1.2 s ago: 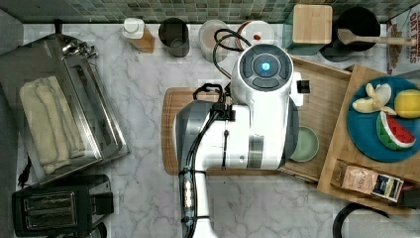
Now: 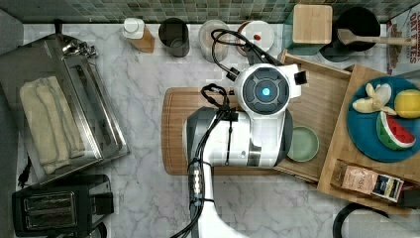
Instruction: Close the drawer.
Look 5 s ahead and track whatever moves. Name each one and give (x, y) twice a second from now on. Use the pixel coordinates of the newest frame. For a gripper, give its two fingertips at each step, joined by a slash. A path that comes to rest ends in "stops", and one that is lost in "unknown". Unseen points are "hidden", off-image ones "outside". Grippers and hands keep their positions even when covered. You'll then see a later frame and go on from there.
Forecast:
wooden drawer with black handle: (304, 118) (304, 118) (304, 118) (304, 118) (304, 118) (306, 119) (308, 119) (324, 125) (340, 130) (353, 133) (361, 136)
gripper: (252, 88)/(246, 84) (242, 85)/(237, 82) (231, 97)/(226, 95) (241, 102)/(236, 100) (244, 102)/(239, 100) (245, 101)/(240, 100) (263, 93)/(257, 93) (297, 97)/(292, 96) (314, 109)/(309, 108) (326, 115)/(320, 115) (336, 123)/(330, 123)

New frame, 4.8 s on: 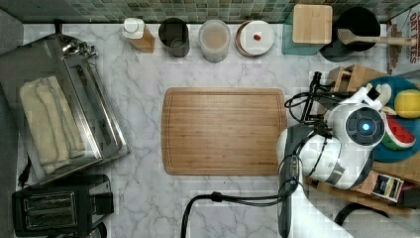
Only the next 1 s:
gripper: (332, 118)/(326, 118) (336, 126)/(330, 126) (336, 126)/(331, 126)

